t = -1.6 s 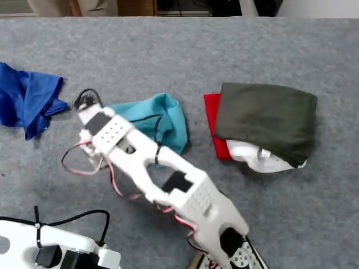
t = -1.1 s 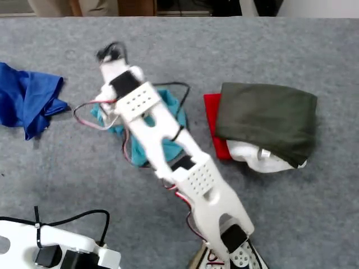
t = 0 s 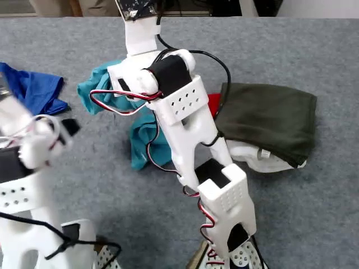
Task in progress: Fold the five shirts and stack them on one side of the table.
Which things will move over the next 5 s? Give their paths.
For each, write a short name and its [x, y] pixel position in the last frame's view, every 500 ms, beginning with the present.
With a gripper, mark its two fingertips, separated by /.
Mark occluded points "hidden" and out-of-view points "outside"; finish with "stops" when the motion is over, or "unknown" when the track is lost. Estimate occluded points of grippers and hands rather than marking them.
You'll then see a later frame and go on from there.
teal printed shirt: [134, 112] [138, 110] [142, 107] [144, 109] [144, 109] [142, 110] [131, 108] [91, 112] [67, 120] [39, 132] [74, 137]
left gripper: [56, 115]/[76, 123] [76, 105]/[101, 113] [96, 95]/[127, 103] [102, 95]/[131, 102] [108, 102]/[123, 107] [105, 103]/[110, 106] [71, 95]/[76, 99] [17, 95]/[22, 98] outside outside [30, 61]/[37, 63]
right gripper: [111, 80]/[116, 76] [122, 76]/[127, 73] [133, 72]/[137, 69] [135, 78]/[139, 75] [137, 80]/[141, 77] [137, 81]/[141, 78] [139, 80]/[142, 77] [137, 80]/[141, 77] [132, 89]/[136, 85] [101, 130]/[108, 122] [125, 128]/[131, 122]

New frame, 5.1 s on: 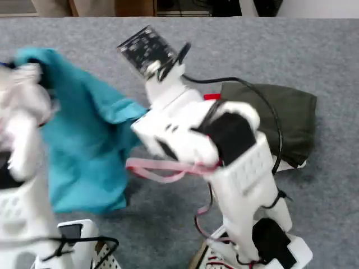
teal printed shirt: [84, 137] [128, 151] [144, 159] [143, 160] [146, 159] stops
left gripper: [30, 61]/[37, 63] [113, 107]/[119, 111] [76, 122]/[88, 123] [6, 119]/[24, 117] outside outside outside outside outside outside outside
right gripper: [134, 124]/[138, 120] [198, 144]/[203, 140] [197, 152]/[206, 144] [160, 159]/[172, 146] [134, 175]/[148, 161] [126, 188]/[141, 174] [126, 194]/[139, 181] [132, 188]/[141, 179] [138, 182]/[144, 177] [139, 181]/[144, 178] [146, 167]/[150, 163]

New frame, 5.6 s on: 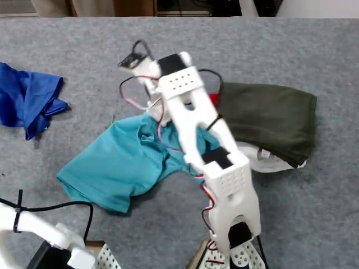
teal printed shirt: [143, 157] [146, 151] [150, 146] [155, 142] [154, 142] [154, 142] [152, 137] [129, 128] [122, 114] [121, 134] [121, 156]
left gripper: outside [66, 157]/[80, 168] [86, 169]/[100, 183] [113, 186]/[128, 204] [121, 192]/[137, 209] [131, 201]/[136, 205] [116, 162]/[121, 166] [53, 99]/[58, 102] [6, 120]/[9, 123] [3, 145]/[7, 146] [6, 168]/[12, 166]
right gripper: [159, 123]/[164, 120] [179, 101]/[183, 98] [196, 89]/[201, 87] [213, 80]/[217, 78] [210, 81]/[215, 79] [209, 82]/[213, 80] [208, 79]/[213, 77] [188, 45]/[193, 41] [187, 31]/[195, 25] [176, 44]/[184, 36] [168, 61]/[176, 51]

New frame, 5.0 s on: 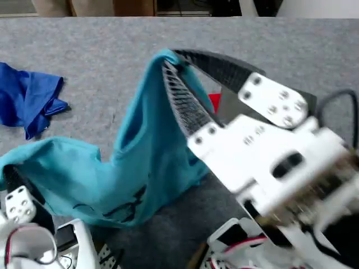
teal printed shirt: [121, 157] [129, 146] [143, 164] [109, 143] [111, 134] [109, 121] [120, 138] [122, 155] [121, 158] [121, 161] [120, 164]
left gripper: [7, 168]/[12, 166] [0, 166]/[4, 164] [0, 170]/[2, 168] [0, 119]/[4, 120] [7, 84]/[13, 85] [13, 56]/[19, 57] [41, 103]/[46, 105] [45, 135]/[50, 138] [41, 138]/[46, 140] [37, 140]/[41, 143] [40, 138]/[47, 141]
right gripper: [165, 61]/[173, 52] [206, 65]/[216, 50] [221, 82]/[232, 65] [132, 24]/[139, 16] [135, 32]/[141, 25] [144, 35]/[150, 28] [149, 78]/[154, 73] [160, 150]/[165, 146] [162, 179]/[167, 174] [165, 208]/[170, 203] [161, 193]/[169, 187]

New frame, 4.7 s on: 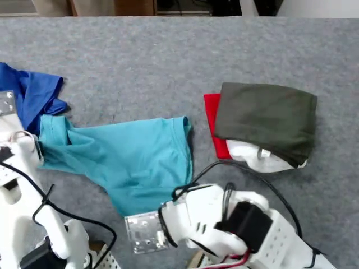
teal printed shirt: [121, 163] [120, 165] [118, 166] [117, 162] [116, 161] [116, 160] [116, 155] [117, 151] [117, 151] [117, 149] [115, 146]
left gripper: [35, 141]/[39, 144] [44, 136]/[53, 140] [51, 129]/[62, 133] [47, 120]/[58, 120] [45, 117]/[57, 118] [45, 120]/[58, 121] [46, 125]/[58, 124] [45, 123]/[56, 121] [34, 115]/[46, 113] [38, 118]/[50, 115] [22, 121]/[33, 118]
right gripper: [165, 220]/[171, 214] [158, 175]/[168, 169] [158, 136]/[170, 130] [178, 119]/[189, 115] [173, 114]/[184, 109] [170, 115]/[182, 111] [178, 118]/[189, 114] [180, 109]/[192, 106] [167, 114]/[179, 110] [180, 118]/[192, 115] [188, 119]/[199, 116]

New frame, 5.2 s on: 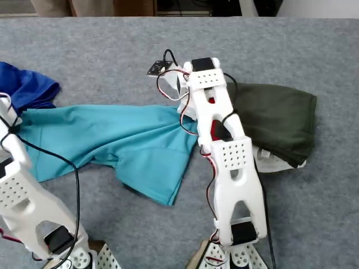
left gripper: [9, 122]/[20, 119] [6, 106]/[18, 103] [26, 149]/[39, 146] [14, 165]/[27, 162] [26, 171]/[38, 167] [25, 159]/[36, 156] [24, 147]/[34, 144] [21, 141]/[31, 138] [22, 143]/[33, 139] [22, 147]/[33, 143] [18, 148]/[29, 145]
right gripper: [190, 119]/[201, 115] [176, 108]/[188, 105] [165, 135]/[178, 132] [166, 142]/[179, 140] [166, 142]/[179, 140] [166, 142]/[179, 140] [166, 142]/[179, 140] [166, 142]/[179, 140] [167, 142]/[181, 140] [174, 135]/[187, 132] [184, 122]/[196, 119]

